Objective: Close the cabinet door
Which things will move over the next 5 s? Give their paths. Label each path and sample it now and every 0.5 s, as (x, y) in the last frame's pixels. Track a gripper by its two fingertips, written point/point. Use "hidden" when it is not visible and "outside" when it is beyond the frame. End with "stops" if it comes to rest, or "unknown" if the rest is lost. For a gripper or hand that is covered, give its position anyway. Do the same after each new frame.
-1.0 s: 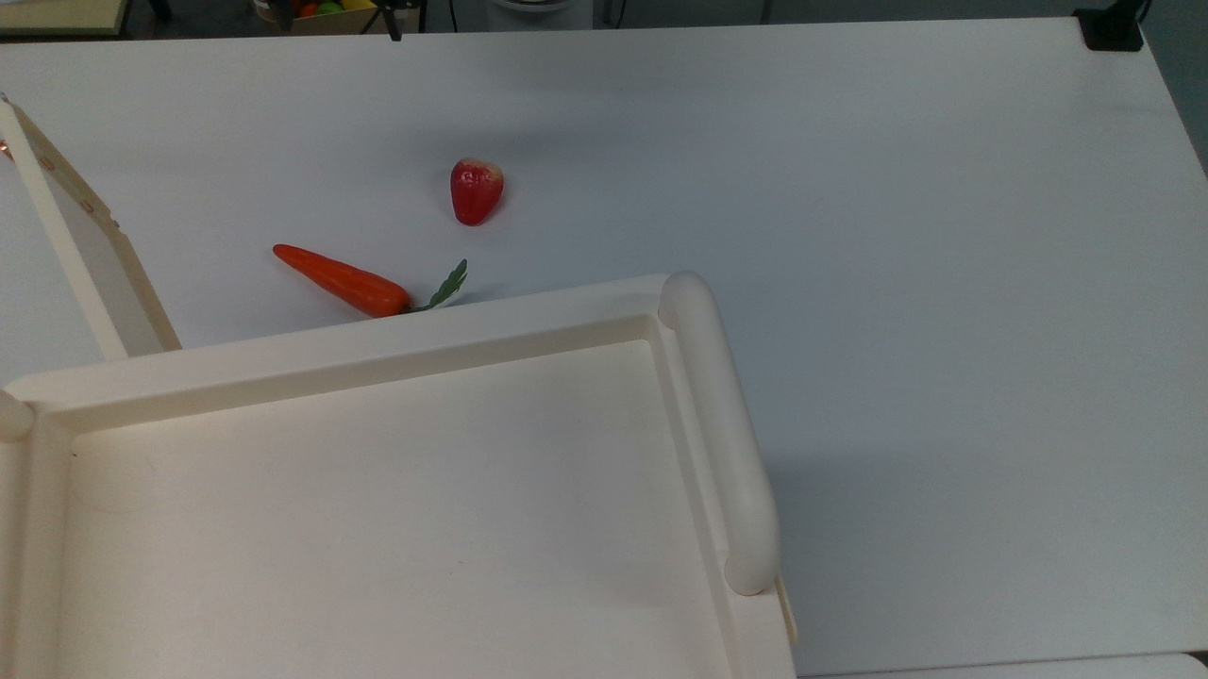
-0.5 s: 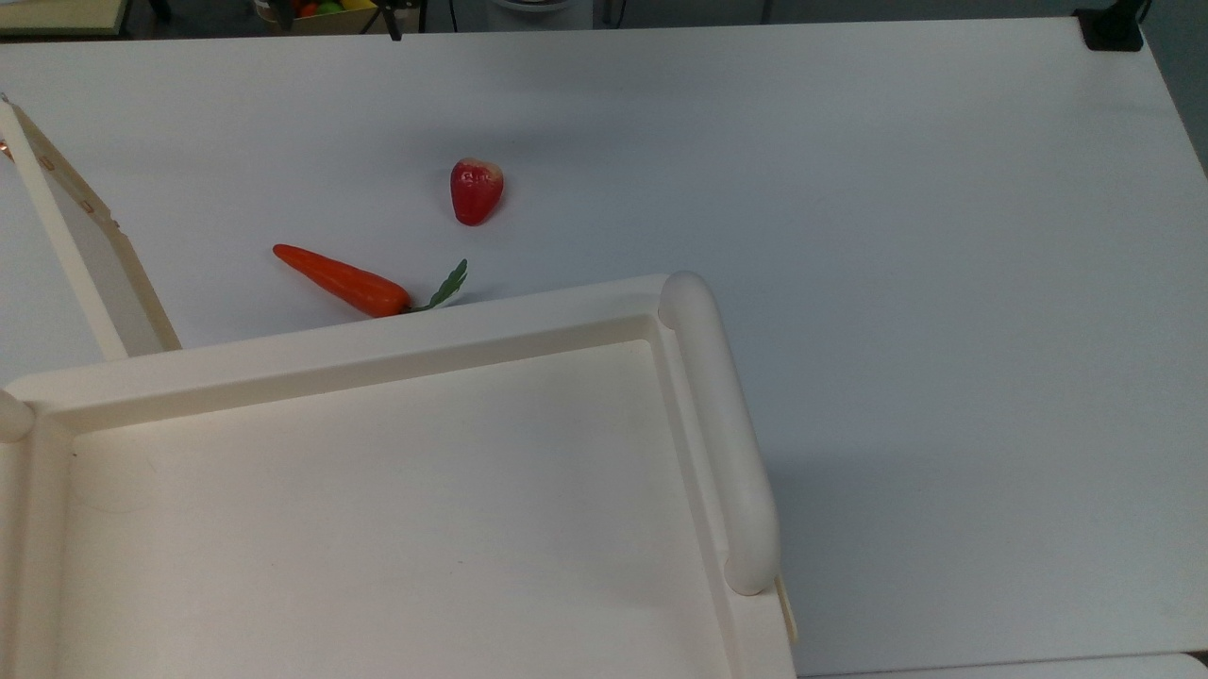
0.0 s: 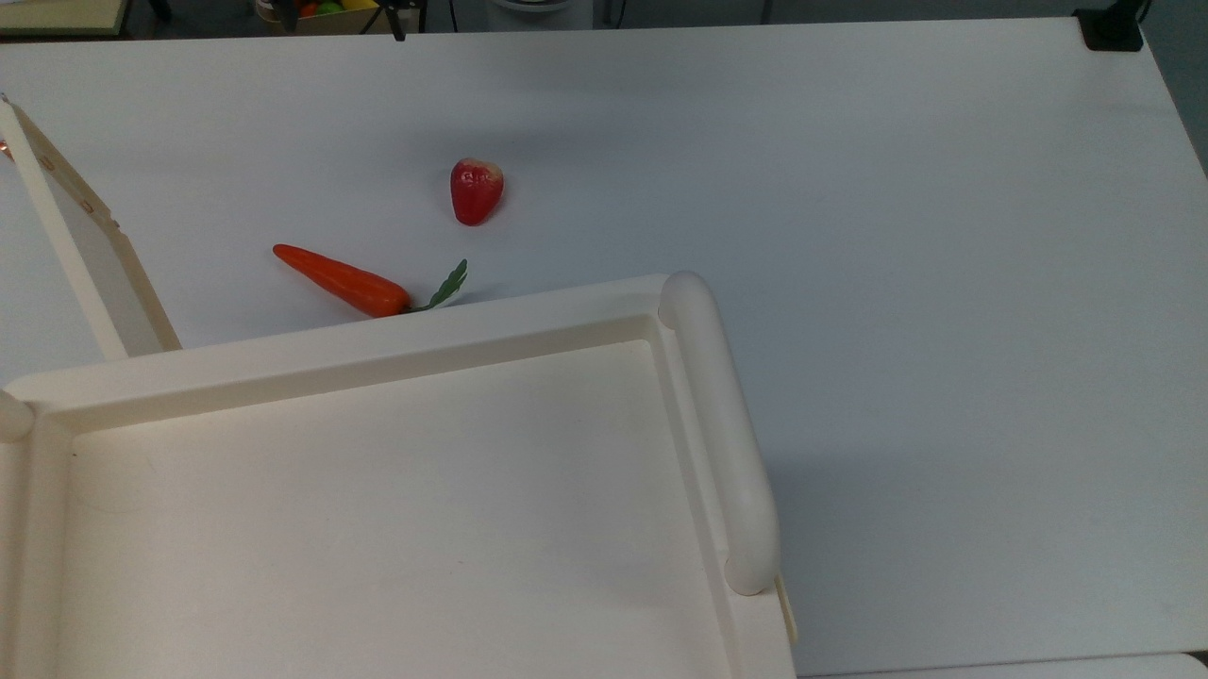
cream cabinet door: (113, 277) (113, 277) (113, 277) (113, 277) (113, 277) (113, 277) (113, 277) (113, 277) (122, 274) (186, 267) (328, 287)
black two-finger gripper: (289, 28)/(400, 38) (298, 32)/(408, 38) (314, 38)/(393, 42) (345, 45)/(359, 45) (323, 37)/(332, 37) (243, 29)/(252, 27) (148, 59)/(158, 57) (57, 130)/(64, 128) (3, 181)/(6, 179) (47, 240)/(61, 240) (220, 265)/(233, 261)

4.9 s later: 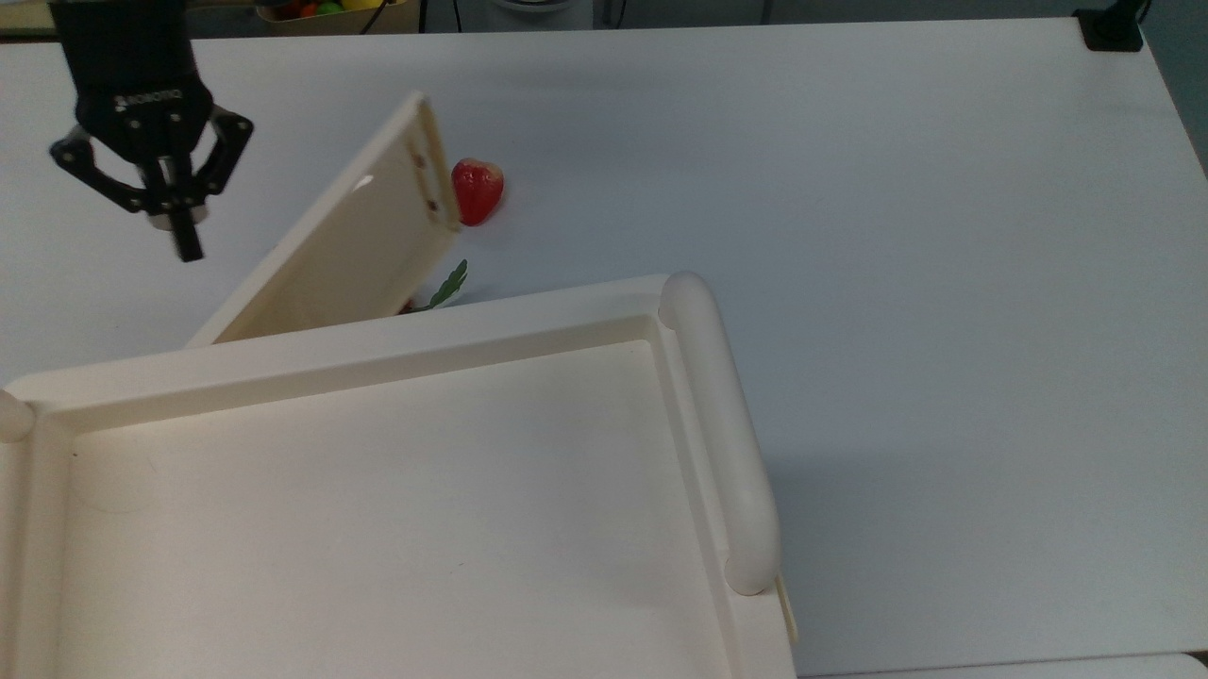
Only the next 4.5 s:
cream cabinet door: (317, 277) (382, 336) (392, 358) hidden hidden hidden hidden hidden hidden hidden
black two-finger gripper: (185, 260)/(198, 257) (390, 288)/(402, 284) (474, 330)/(487, 328) (478, 350)/(491, 348) (483, 357)/(496, 355) (463, 356)/(476, 354) (410, 288)/(424, 286) (414, 190)/(429, 191) (375, 92)/(447, 98) (331, 43)/(433, 51)

